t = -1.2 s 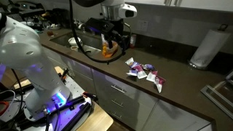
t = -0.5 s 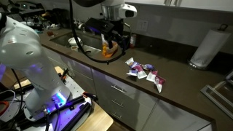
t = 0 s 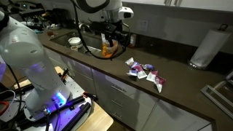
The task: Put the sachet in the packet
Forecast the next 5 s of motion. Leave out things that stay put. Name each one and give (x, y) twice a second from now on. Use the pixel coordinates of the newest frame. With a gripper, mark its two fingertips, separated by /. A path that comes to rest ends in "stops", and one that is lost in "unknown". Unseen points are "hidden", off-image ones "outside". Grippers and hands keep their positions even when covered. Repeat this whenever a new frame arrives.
purple and white sachet: (132, 73) (132, 73) (132, 73) (132, 73) (132, 73) (131, 72) (128, 70) (118, 53) (107, 33) (99, 27) (101, 24)
gripper: (124, 51)/(112, 47) (124, 52)/(113, 50) (130, 56)/(119, 55) (134, 65)/(124, 64) (137, 73)/(127, 72) (136, 75)/(130, 75) (132, 71)/(130, 71) (124, 57)/(121, 57) (112, 37)/(109, 38) (102, 27)/(100, 27) (104, 24)/(102, 25)

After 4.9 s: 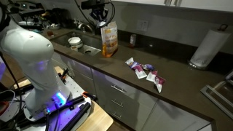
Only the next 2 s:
gripper: (104, 24)/(102, 25) (105, 23)/(102, 24) (105, 20)/(102, 21) (108, 21)/(101, 21) (116, 24)/(105, 25)

